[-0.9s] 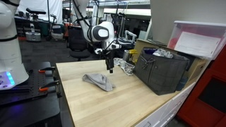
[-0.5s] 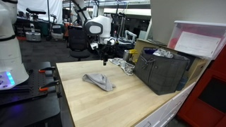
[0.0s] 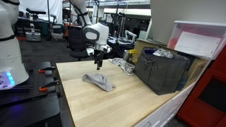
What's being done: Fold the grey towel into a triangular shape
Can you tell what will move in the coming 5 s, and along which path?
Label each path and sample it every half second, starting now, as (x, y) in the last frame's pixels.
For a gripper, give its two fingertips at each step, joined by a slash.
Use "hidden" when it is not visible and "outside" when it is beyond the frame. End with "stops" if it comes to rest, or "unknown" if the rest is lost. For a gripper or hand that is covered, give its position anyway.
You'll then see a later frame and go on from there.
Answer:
gripper: (99, 69)/(96, 64) (94, 74)/(93, 72) (90, 78)/(90, 78) (89, 79)/(89, 79) (94, 72)/(94, 72) (98, 65)/(98, 65) (103, 61)/(102, 59) (100, 61)/(98, 56) (100, 61)/(97, 55) (103, 62)/(100, 57) (107, 58)/(103, 53)

